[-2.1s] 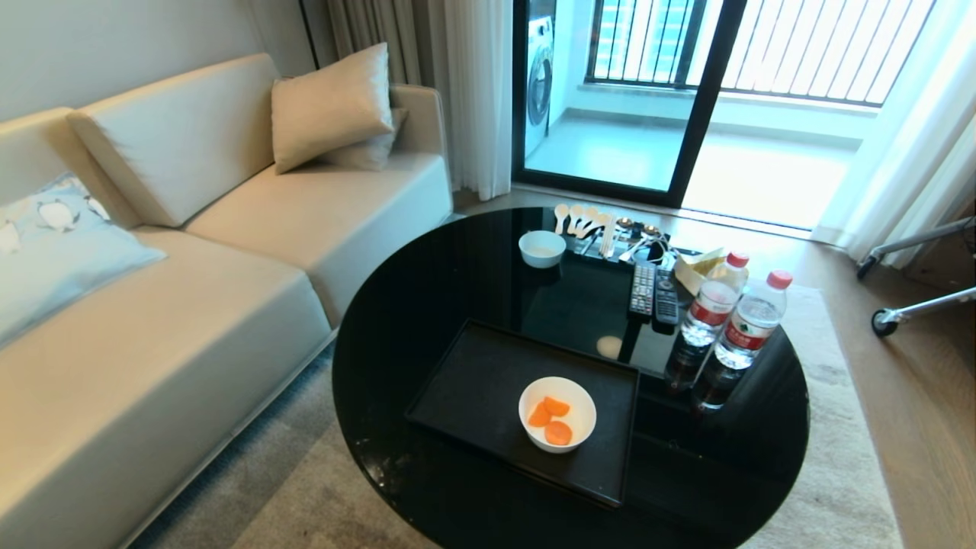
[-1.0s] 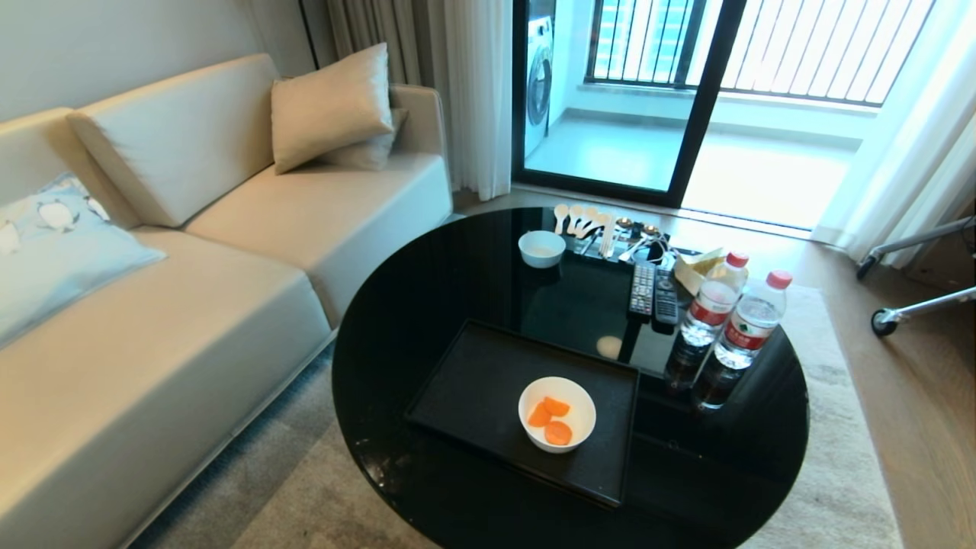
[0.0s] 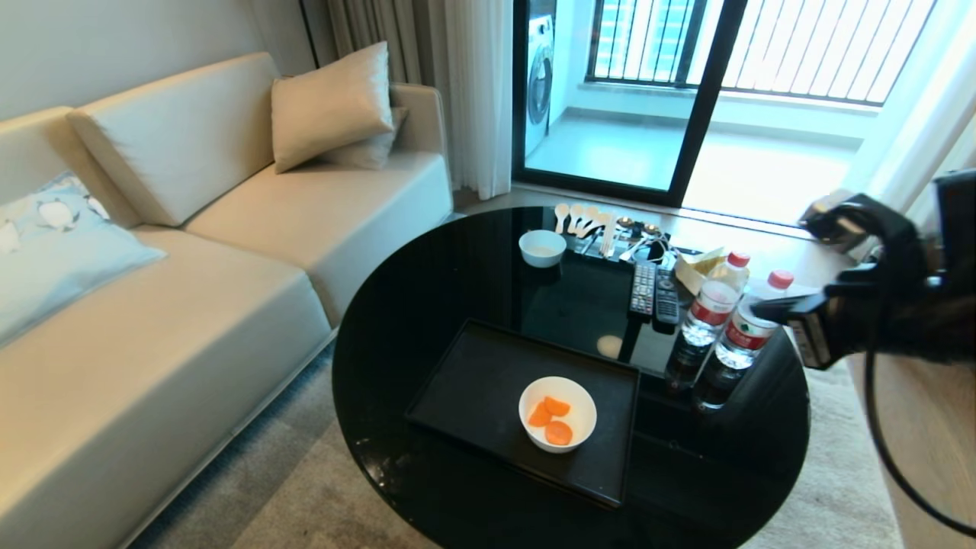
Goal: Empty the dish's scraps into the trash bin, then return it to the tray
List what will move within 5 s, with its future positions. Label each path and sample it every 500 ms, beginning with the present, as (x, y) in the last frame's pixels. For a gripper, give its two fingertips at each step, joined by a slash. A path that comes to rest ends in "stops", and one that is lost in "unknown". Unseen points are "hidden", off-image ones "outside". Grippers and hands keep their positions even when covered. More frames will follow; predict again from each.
white bowl: (557, 415) (557, 415) (557, 415) (557, 415) (557, 415) (557, 415) (559, 415) (562, 415) (571, 412) (605, 412) (711, 435)
round carrot slice: (558, 433) (558, 433) (558, 433) (558, 433) (558, 433) (558, 433) (560, 433) (565, 434) (575, 432) (612, 431) (716, 457)
triangular carrot piece: (540, 416) (540, 416) (540, 416) (540, 416) (540, 416) (540, 416) (542, 416) (546, 416) (557, 414) (593, 414) (691, 433)
half-round carrot slice: (557, 407) (557, 407) (557, 407) (557, 407) (557, 407) (557, 407) (559, 407) (563, 407) (574, 405) (611, 404) (717, 425)
robot's right gripper: (751, 309)/(752, 308) (636, 379)/(664, 369) (590, 410)/(642, 403) (564, 417)/(624, 413) (560, 416)/(620, 412) (566, 415)/(627, 413) (575, 414)/(618, 413) (595, 421)/(597, 421) (596, 422)/(598, 422) (628, 400)/(630, 400) (695, 389)/(698, 390)

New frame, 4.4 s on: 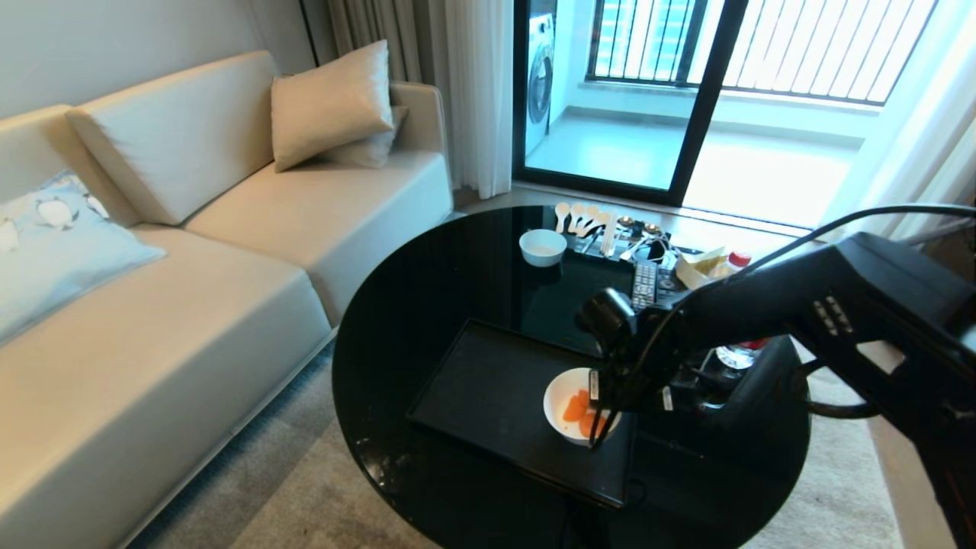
white bowl: (584, 407) (690, 430) (795, 453) (896, 477) (934, 518) (917, 516) (909, 515) stops
round carrot slice: (592, 425) (696, 452) (800, 479) (899, 506) (933, 543) (913, 545) (905, 546) stops
triangular carrot piece: (573, 410) (672, 429) (770, 449) (864, 469) (900, 510) (877, 509) (868, 509) stops
half-round carrot slice: (590, 400) (696, 421) (802, 442) (904, 465) (943, 508) (919, 506) (909, 506) stops
robot's right gripper: (619, 406)/(620, 407) (680, 389)/(682, 389) (794, 412)/(797, 414) (959, 500)/(963, 502) outside (969, 547)/outside (963, 546)/(967, 547) stops

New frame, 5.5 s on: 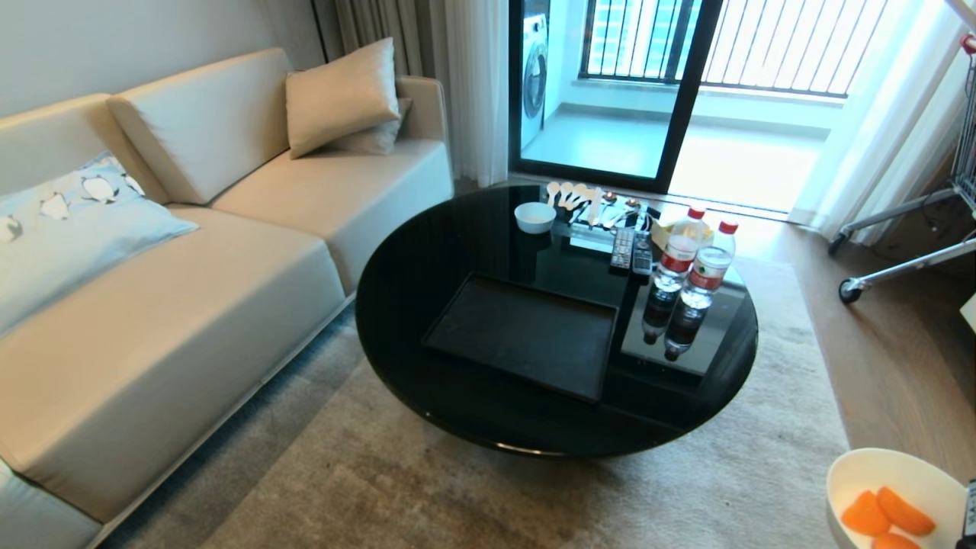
triangular carrot piece: (865, 515) (863, 513) (859, 506) (857, 504) stops
half-round carrot slice: (906, 512) (904, 510) (898, 503) (895, 499) stops
robot's right gripper: outside outside (952, 543)/(956, 545) (949, 539)/(953, 541) stops

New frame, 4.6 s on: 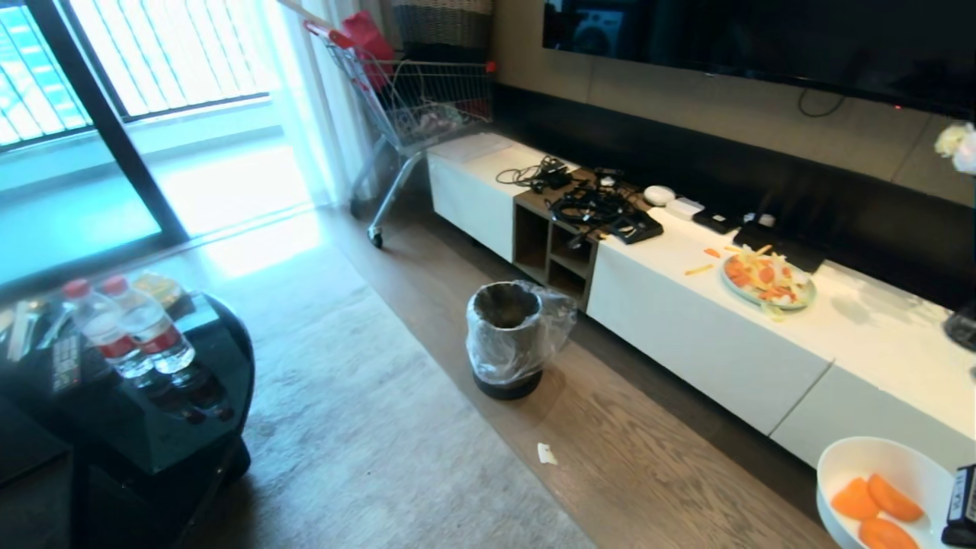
white bowl: (894, 509) (895, 505) (895, 499) (896, 494) (897, 492) (895, 492) (894, 494) (892, 494) (894, 493) (893, 488) (886, 474)
round carrot slice: (889, 538) (890, 535) (891, 530) (892, 526) (892, 524) (890, 524) (889, 526) (889, 526) (889, 524) (889, 521) (883, 506)
triangular carrot piece: (854, 500) (855, 496) (856, 492) (857, 486) (858, 484) (856, 484) (854, 486) (854, 486) (854, 484) (853, 479) (845, 465)
half-round carrot slice: (894, 497) (895, 493) (895, 488) (896, 481) (897, 480) (896, 480) (894, 482) (894, 482) (894, 479) (892, 474) (880, 456)
robot's right gripper: (945, 538)/(949, 541) (946, 534)/(950, 537) (945, 529)/(949, 531) (949, 523)/(953, 525) (950, 521)/(954, 523) (948, 523)/(952, 525) (946, 523)/(950, 525) (945, 522)/(949, 524) (946, 520)/(950, 523) (946, 513)/(950, 516) (937, 494)/(941, 496)

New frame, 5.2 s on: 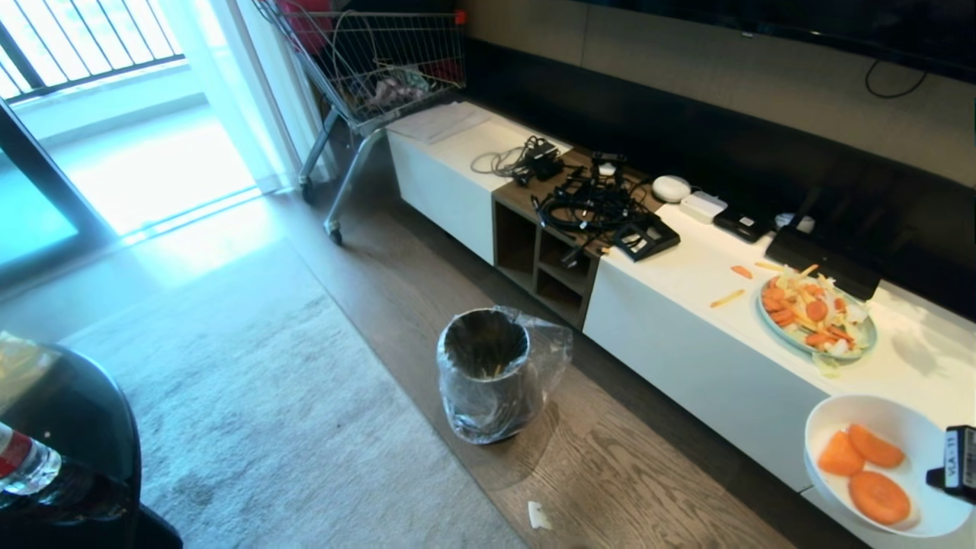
white bowl: (883, 465) (839, 434) (817, 414) (797, 396) (798, 395) (804, 398) (811, 402) (799, 378) (785, 349) (697, 289) (593, 250)
round carrot slice: (878, 497) (831, 461) (809, 442) (789, 424) (790, 424) (796, 427) (801, 431) (790, 407) (776, 378) (692, 318) (597, 274)
triangular carrot piece: (840, 456) (792, 422) (772, 405) (754, 389) (754, 388) (760, 390) (765, 392) (753, 369) (739, 343) (659, 288) (569, 250)
half-round carrot slice: (874, 445) (822, 408) (802, 392) (784, 378) (786, 377) (792, 380) (798, 382) (785, 358) (769, 329) (687, 273) (593, 234)
robot's right gripper: (930, 479)/(933, 480) (874, 437)/(877, 438) (839, 414)/(842, 414) (829, 410)/(832, 411) (828, 397)/(831, 398) (834, 395)/(838, 396) (845, 411)/(848, 412) (852, 416)/(855, 417) (841, 379)/(844, 380) (737, 287)/(740, 288) (617, 246)/(620, 246)

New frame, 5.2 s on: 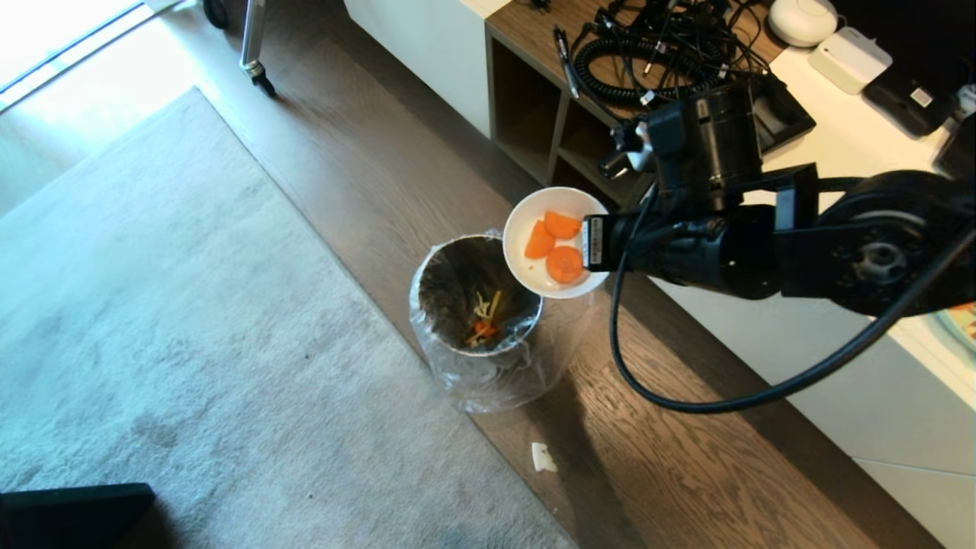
white bowl: (558, 242) (541, 229) (523, 215) (501, 212) (497, 212) (488, 226) (467, 237) (460, 237) (463, 226) (457, 201) (450, 168)
round carrot slice: (566, 264) (551, 243) (535, 223) (518, 218) (511, 215) (504, 241) (488, 262) (484, 264) (489, 260) (484, 237) (479, 207)
triangular carrot piece: (540, 241) (523, 227) (506, 214) (486, 212) (483, 210) (485, 245) (470, 263) (466, 261) (469, 249) (463, 227) (456, 195)
half-round carrot slice: (561, 226) (540, 208) (518, 191) (494, 195) (491, 195) (491, 235) (477, 252) (472, 247) (474, 235) (469, 212) (464, 180)
robot's right gripper: (596, 237)/(599, 237) (566, 198)/(569, 197) (555, 185)/(558, 183) (539, 175)/(541, 173) (534, 174)/(537, 172) (525, 186)/(527, 184) (493, 195)/(495, 192) (485, 195)/(486, 192) (481, 183)/(483, 180) (477, 157)/(479, 154) (473, 113)/(475, 109)

